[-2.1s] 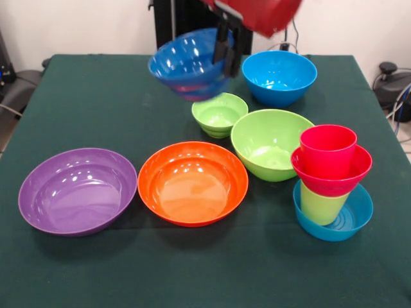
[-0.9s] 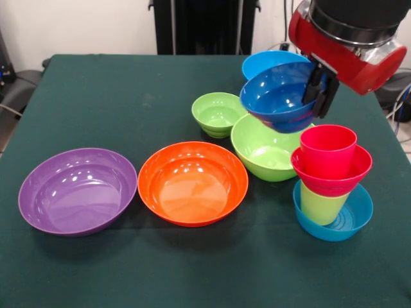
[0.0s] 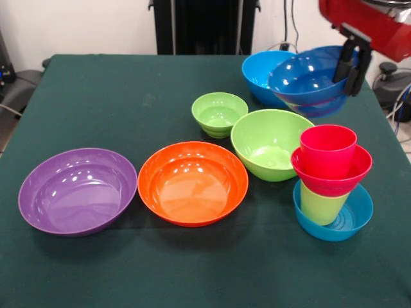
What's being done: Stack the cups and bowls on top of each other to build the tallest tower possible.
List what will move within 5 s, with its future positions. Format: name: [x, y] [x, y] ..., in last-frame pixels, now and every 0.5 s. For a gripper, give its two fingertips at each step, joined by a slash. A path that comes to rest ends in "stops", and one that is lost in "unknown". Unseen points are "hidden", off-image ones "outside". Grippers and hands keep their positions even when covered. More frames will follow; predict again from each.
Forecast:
dark blue bowl: [313, 81] [316, 84] [293, 86] [283, 83] [302, 87] [311, 93] [301, 92] [289, 93] [287, 96] [300, 99] [311, 103]
gripper: [344, 91]/[344, 91] [352, 89]/[352, 89] [322, 91]/[322, 91] [311, 87]/[311, 87] [333, 89]/[333, 89] [348, 92]/[348, 92] [335, 92]/[335, 92] [317, 94]/[317, 94] [318, 96]/[318, 96] [331, 96]/[331, 96] [345, 104]/[345, 104]

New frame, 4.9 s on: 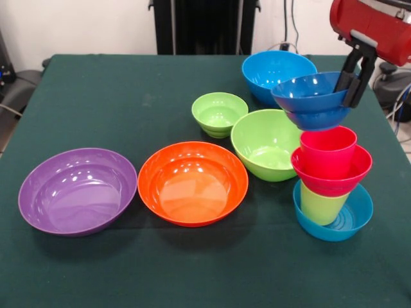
dark blue bowl: [314, 101] [297, 111] [288, 117] [288, 119] [295, 118] [301, 118] [304, 118] [311, 118] [315, 117] [325, 119] [329, 118]
gripper: [346, 101]/[346, 101] [327, 116]/[327, 116] [310, 127]/[310, 127] [313, 128]/[313, 128] [319, 126]/[319, 126] [328, 126]/[328, 126] [332, 126]/[332, 126] [339, 126]/[339, 126] [346, 125]/[346, 125] [350, 125]/[350, 125] [358, 123]/[358, 123]

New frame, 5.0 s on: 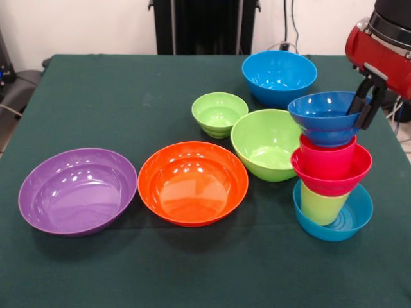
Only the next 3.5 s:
dark blue bowl: [329, 118] [329, 119] [323, 119] [317, 119] [301, 122] [270, 130] [281, 122] [281, 122]
pink cup: [328, 153] [328, 153] [325, 153] [322, 152] [309, 150] [283, 147] hidden hidden
pink bowl: [331, 169] [331, 169] [331, 169] [331, 169] [319, 164] [292, 151] [288, 136] [288, 136]
large green bowl: [274, 145] [274, 145] [274, 145] [274, 145] [275, 144] [279, 143] stops
gripper: [358, 123]/[358, 123] [357, 124]/[357, 124] [355, 125]/[354, 125] [369, 134]/[346, 115] [379, 130]/[355, 111] [381, 135]/[355, 117] [380, 138]/[354, 120] [377, 136]/[351, 118]

